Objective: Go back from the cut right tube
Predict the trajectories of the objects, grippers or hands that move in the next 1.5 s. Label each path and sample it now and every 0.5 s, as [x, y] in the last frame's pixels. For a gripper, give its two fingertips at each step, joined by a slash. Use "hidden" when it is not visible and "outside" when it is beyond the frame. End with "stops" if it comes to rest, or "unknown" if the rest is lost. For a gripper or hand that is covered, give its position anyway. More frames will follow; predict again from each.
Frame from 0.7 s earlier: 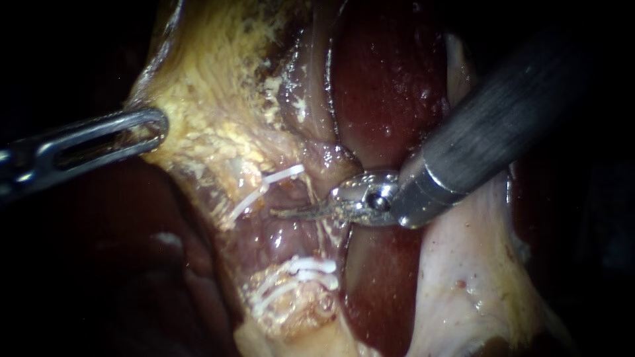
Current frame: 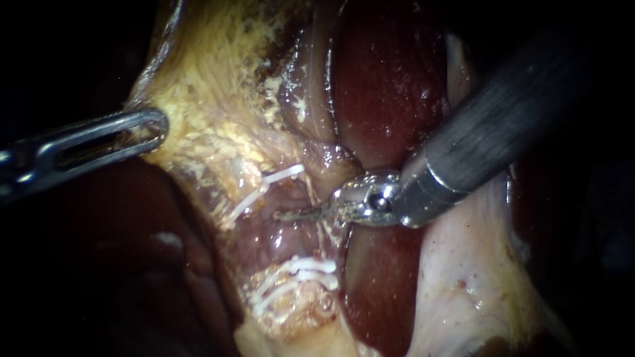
right gripper: [274, 214]/[274, 217] [285, 203]/[277, 229] [334, 202]/[341, 251] [376, 165]/[385, 221]

